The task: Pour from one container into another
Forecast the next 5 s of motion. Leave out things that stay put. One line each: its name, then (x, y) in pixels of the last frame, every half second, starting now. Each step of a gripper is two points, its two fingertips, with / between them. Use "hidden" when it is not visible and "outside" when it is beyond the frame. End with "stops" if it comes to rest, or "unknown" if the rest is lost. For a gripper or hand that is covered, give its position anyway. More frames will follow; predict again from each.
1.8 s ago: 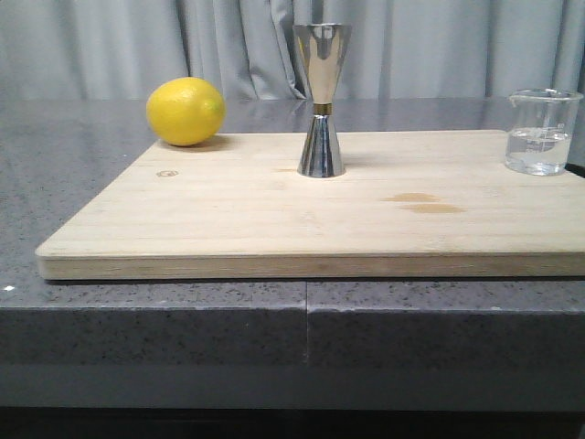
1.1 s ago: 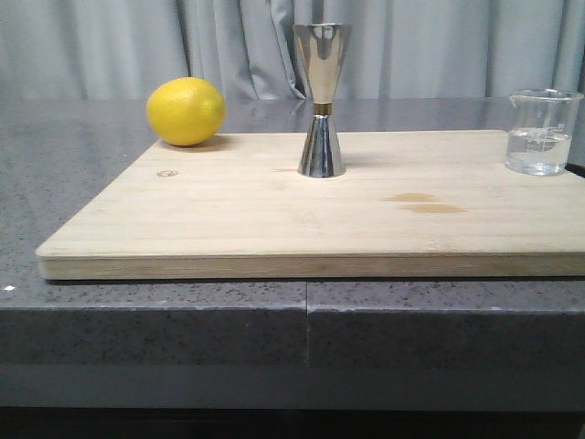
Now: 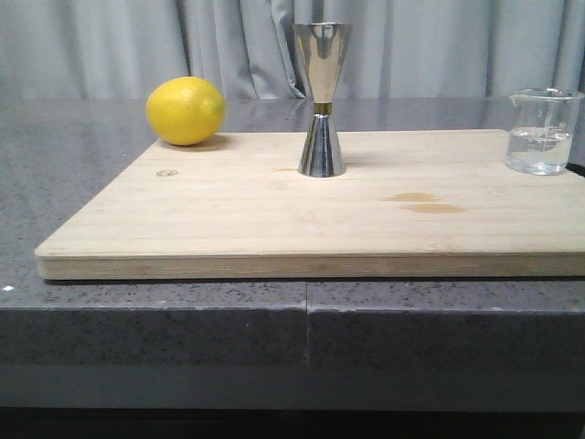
steel double-cone jigger: (322, 100) (322, 100) (322, 100) (322, 100) (322, 100) (322, 100) (322, 100) (322, 100) (322, 100) (329, 101) (337, 102)
robot's left gripper: outside outside outside outside (243, 63)/(307, 55) (272, 102)/(328, 102) (300, 112)/(350, 112) (331, 116)/(380, 116) (344, 107)/(391, 107) (357, 113)/(385, 115) (363, 113)/(378, 115)
robot's right gripper: outside outside outside outside outside (558, 122)/outside (521, 132)/outside (502, 138)/(581, 130) (499, 126)/(578, 118) stops

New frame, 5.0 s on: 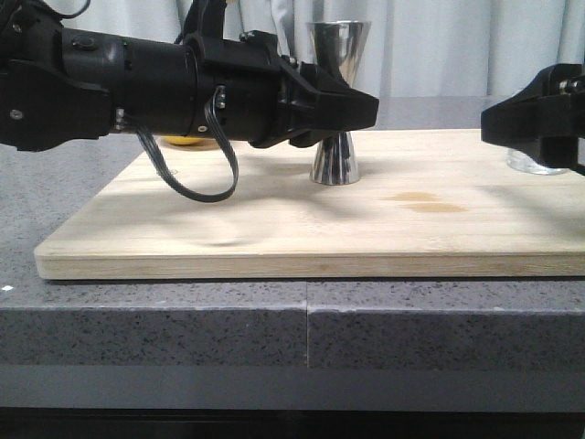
steel double-cone jigger: (337, 102) (350, 101) (362, 91) (366, 67) (370, 44) (372, 35) (373, 35) (373, 35) (373, 35) (374, 37) (376, 41)
small clear glass beaker: (542, 132) (542, 132) (542, 132) (542, 132) (542, 132) (542, 132) (540, 131) (538, 125) (542, 104) hidden hidden
robot's left gripper: (363, 113)/(378, 115) (376, 111)/(387, 113) (393, 104)/(404, 105) (398, 47)/(409, 47) (400, 47)/(411, 47) (405, 43)/(416, 43) (406, 43)/(417, 42) (406, 43)/(417, 42) (406, 42)/(417, 41) (408, 44)/(419, 44) (411, 55)/(422, 55)
robot's right gripper: (499, 125)/(578, 117) (499, 127)/(578, 116) (485, 149)/(561, 139) (494, 141)/(573, 127) (480, 133)/(557, 122) (480, 144)/(556, 130) (495, 139)/(543, 131) (498, 139)/(540, 131) (505, 111)/(549, 104) (526, 15)/(571, 6) outside

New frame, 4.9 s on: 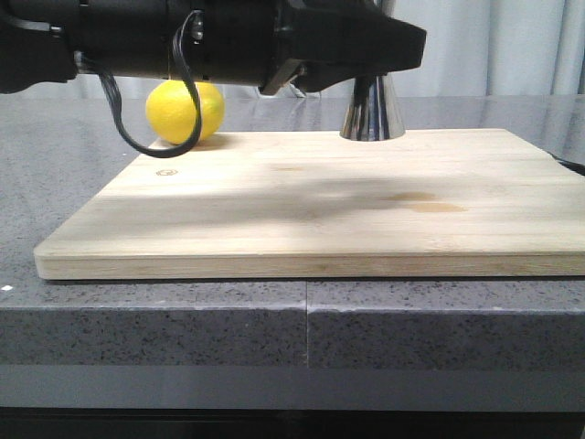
steel double-cone jigger: (375, 39) (381, 48) (383, 50) (385, 58) stops
robot's left gripper: (409, 50)/(420, 50) (420, 60)/(431, 60) (423, 62)/(433, 62) (425, 73)/(434, 73) (429, 74)/(438, 74) stops

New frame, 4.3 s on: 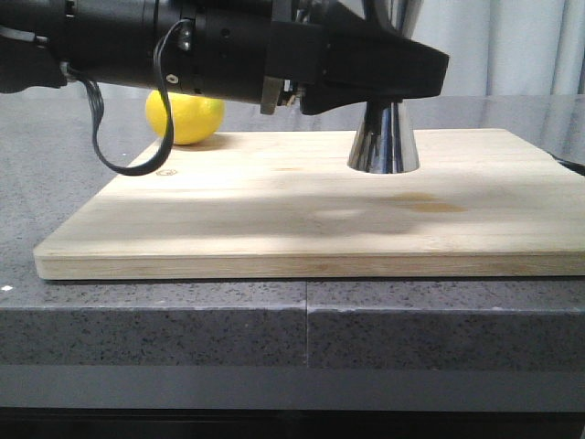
robot's right gripper: outside outside outside outside outside outside outside outside outside outside (495, 55)/(529, 42)

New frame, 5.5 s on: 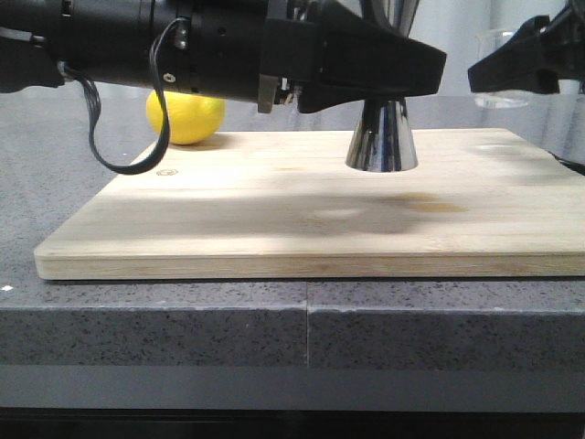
steel double-cone jigger: (386, 59) (386, 59) (386, 59) (386, 59) (386, 59) (379, 57) (346, 47) (314, 31) (312, 73) (313, 83) (313, 83)
small clear glass beaker: (503, 69) (484, 100) (481, 105) (478, 109) (475, 114) stops
robot's left gripper: (428, 71)/(437, 70) (428, 71)/(437, 71) (428, 71)/(437, 71) (428, 71)/(437, 71) (428, 71)/(437, 71) (428, 71)/(437, 71) (372, 38)/(379, 37) (343, 24)/(349, 25) (343, 95)/(350, 97) stops
robot's right gripper: (475, 80)/(502, 73) (457, 110)/(482, 102) (448, 126)/(472, 118) (446, 128)/(469, 120) (443, 132)/(476, 123) (444, 96)/(484, 86) outside outside outside stops

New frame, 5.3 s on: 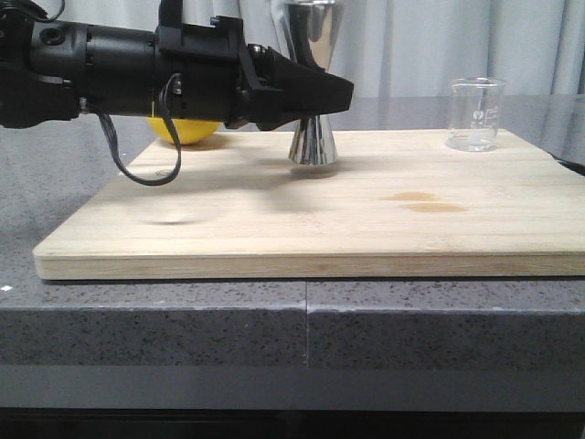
steel double-cone jigger: (314, 82) (318, 85) (317, 94) (316, 101) stops
robot's left gripper: (342, 93)/(349, 96) (348, 96)/(354, 98) (347, 107)/(353, 109) (347, 116)/(353, 119) (348, 117)/(354, 119) (341, 118)/(361, 127) (340, 119)/(362, 129) (330, 89)/(352, 102) (294, 91)/(313, 101) (232, 11)/(245, 8) outside

